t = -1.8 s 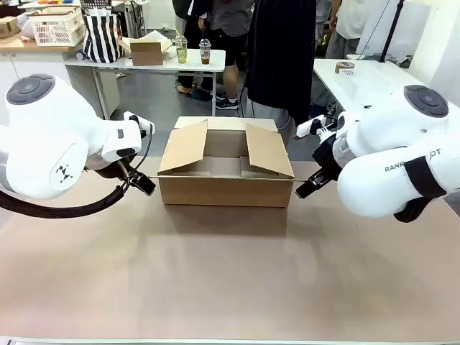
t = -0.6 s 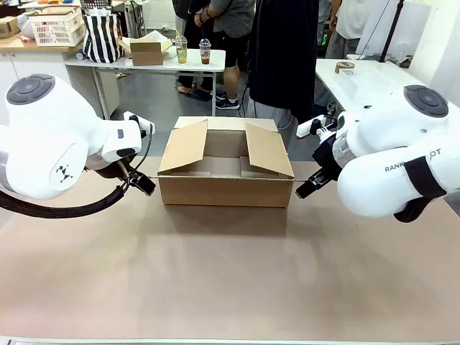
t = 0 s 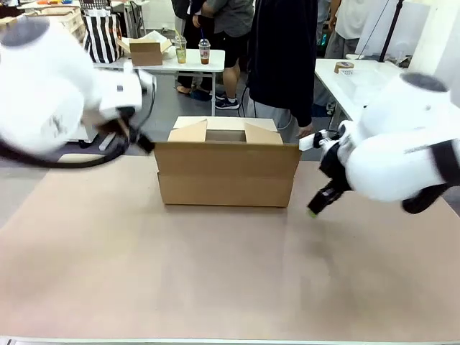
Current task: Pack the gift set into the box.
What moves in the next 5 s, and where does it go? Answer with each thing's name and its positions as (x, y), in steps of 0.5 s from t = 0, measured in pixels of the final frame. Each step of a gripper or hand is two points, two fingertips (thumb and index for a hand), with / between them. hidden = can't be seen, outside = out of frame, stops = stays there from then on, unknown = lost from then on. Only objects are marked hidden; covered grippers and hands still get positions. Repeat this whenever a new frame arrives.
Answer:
grey device with black padding: hidden hidden hidden hidden (429, 106) (429, 106) (429, 106) (419, 94) (402, 58) (369, 70) (366, 73)
hand on the left: (302, 134)/(298, 138) (302, 135)/(297, 139) (301, 135)/(296, 138) (303, 135)/(297, 139) (305, 135)/(299, 139) (356, 88)/(351, 93) (424, 98)/(433, 98) (407, 96)/(415, 93) (397, 63)/(406, 55) (365, 70)/(373, 65) (363, 72)/(369, 68)
robot's left gripper: (150, 157)/(125, 139) (157, 124)/(130, 105) (154, 129)/(128, 111) (155, 129)/(129, 110) (161, 76)/(130, 71) (79, 71)/(57, 94) (92, 67)/(69, 89) (89, 65)/(65, 88) (184, 112)/(150, 119) (213, 134)/(180, 131) (208, 134)/(173, 131)
robot's right gripper: (331, 198)/(309, 214) (361, 187)/(336, 203) (351, 197)/(328, 213) (352, 195)/(328, 212) (359, 142)/(328, 137) (432, 163)/(428, 124) (425, 160)/(417, 124) (431, 160)/(422, 123) stops

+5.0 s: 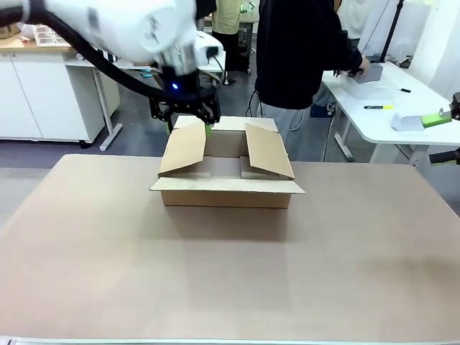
yellow and black highlighter: (378, 107) (378, 107) (378, 107) (378, 107) (385, 100) (384, 91) (368, 87) (364, 87) (364, 88) (364, 89) hidden
hand on the left: (363, 72)/(369, 68) (362, 76)/(368, 72) (362, 79)/(367, 76) (368, 93)/(374, 91) (378, 99)/(386, 97) (381, 93)/(388, 91) (372, 81)/(377, 83) (381, 83)/(385, 85) (394, 87)/(399, 90) (405, 90)/(410, 94) (408, 88)/(414, 90)
robot's left gripper: (208, 134)/(173, 131) (219, 159)/(187, 151) (217, 159)/(187, 149) (204, 158)/(175, 144) (191, 145)/(162, 128) (169, 134)/(138, 118) (155, 139)/(120, 130) (146, 148)/(111, 149) (140, 147)/(109, 158) stops
robot's right gripper: (430, 160)/(423, 123) (431, 160)/(423, 123) (431, 160)/(423, 123) (431, 160)/(423, 123) (431, 160)/(423, 123) (431, 160)/(423, 123) (431, 160)/(423, 123) (431, 160)/(423, 123) (431, 160)/(423, 123) (432, 160)/(423, 124) (335, 133)/(299, 121)

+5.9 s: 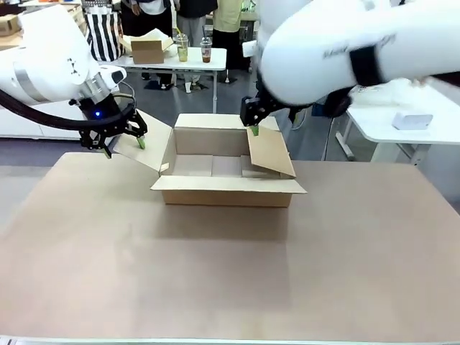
white plastic basket: (367, 86) hidden hidden hidden (362, 85) (353, 83) (344, 82) (339, 84) (334, 87) (315, 88) (275, 85)
grey device with black padding: hidden hidden hidden hidden hidden hidden hidden hidden (327, 76) (322, 77) (293, 75)
small white box: (411, 121) hidden hidden hidden (371, 88) hidden hidden hidden (328, 88) (306, 89) (253, 82)
hand on the left: (413, 83)/(420, 85) outside outside outside outside outside outside outside (327, 86)/(323, 94) (300, 86)/(296, 95) (239, 73)/(235, 84)
hand on the right: outside outside outside outside outside outside outside outside outside (321, 65)/(331, 69) (303, 63)/(312, 75)
robot's right gripper: (289, 123)/(254, 132) (260, 151)/(232, 165) (271, 145)/(244, 159) (317, 129)/(286, 141) (329, 144)/(297, 141) (321, 163)/(296, 146) stops

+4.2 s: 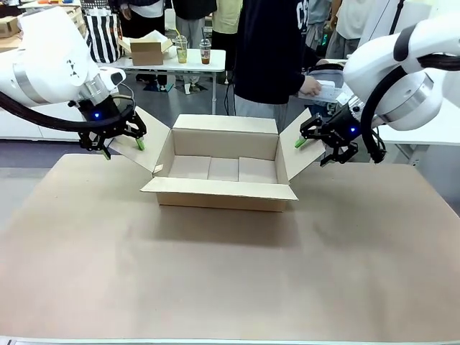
white plastic basket: (329, 88) (301, 87) (258, 89) (227, 115) (222, 152) (221, 162) stops
grey device with black padding: (326, 75) (314, 77) (281, 80) (260, 106) (255, 146) (253, 158) stops
small white box: (323, 88) (288, 88) (233, 84) (200, 108) (196, 150) (195, 161) stops
yellow and black highlighter: hidden hidden (258, 97) (231, 124) (227, 161) (225, 171) stops
white marker with black cap: hidden hidden (247, 98) (216, 122) (213, 160) (212, 171) stops
hand on the left: (321, 86)/(317, 94) (280, 83)/(276, 92) (217, 74)/(213, 84) (183, 97)/(175, 104) (181, 137)/(172, 144) (180, 151)/(170, 159) (184, 140)/(172, 150) (183, 120)/(174, 129) outside outside outside
hand on the right: outside (316, 65)/(327, 70) (295, 69)/(303, 82) (279, 102)/(285, 112) (271, 139)/(278, 149) (266, 149)/(275, 161) (263, 132)/(272, 146) (261, 104)/(270, 118) outside outside outside

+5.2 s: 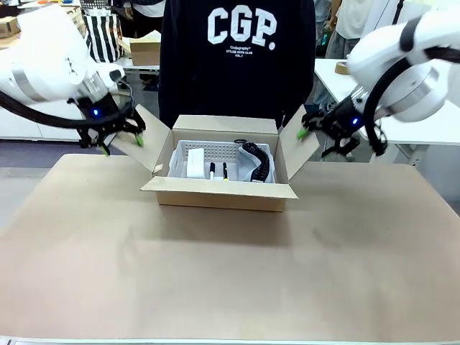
hand on the left: outside outside outside outside (175, 128)/(168, 135) (178, 135)/(171, 142) (181, 140)/(172, 145) (186, 142)/(169, 150) (192, 142)/(174, 151) (202, 140)/(192, 147) (213, 155)/(206, 160)
hand on the right: outside outside (295, 135)/(307, 143) (285, 142)/(296, 147) (277, 137)/(282, 144) (269, 140)/(272, 146) (256, 142)/(261, 148) (241, 140)/(249, 150) (231, 137)/(242, 150) (230, 133)/(242, 147) (234, 137)/(239, 147)
robot's left gripper: (141, 146)/(109, 155) (95, 37)/(64, 65) (77, 56)/(79, 103) (78, 50)/(79, 97) stops
robot's right gripper: (321, 159)/(298, 139) (398, 86)/(386, 44) (427, 111)/(437, 60) stops

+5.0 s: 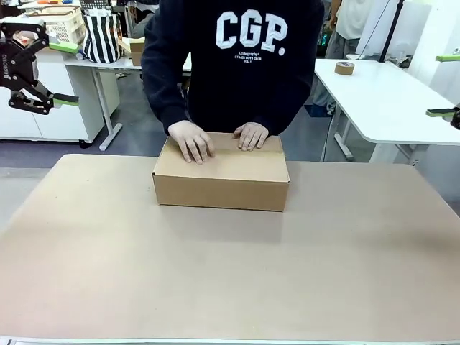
brown cardboard box: (221, 171) (220, 175) (232, 188) (230, 195) (226, 203) (223, 203) (223, 203) (226, 203) stops
hand on the left: (213, 155)/(206, 160) (216, 158)/(193, 179) (205, 148)/(175, 160) (210, 145)/(182, 156) (212, 150)/(181, 159) stops
hand on the right: (234, 137)/(239, 147) (218, 143)/(227, 149) (244, 145)/(252, 158) (250, 147)/(256, 156) (253, 153)/(257, 163) stops
robot's left gripper: (77, 51)/(78, 99) (77, 51)/(78, 99) (77, 51)/(78, 99) (77, 51)/(78, 99) (77, 51)/(78, 99) (77, 51)/(78, 99) (77, 51)/(78, 99) (109, 78)/(110, 105) (148, 99)/(148, 92) (147, 106)/(149, 99) (171, 121)/(176, 110)
robot's right gripper: (430, 112)/(439, 61) (430, 112)/(439, 60) (430, 112)/(439, 60) (430, 112)/(439, 60) (430, 112)/(439, 60) (430, 112)/(439, 61) (428, 112)/(438, 61) (359, 92)/(364, 56) (309, 85)/(317, 65) (301, 90)/(306, 80) (271, 125)/(271, 149)

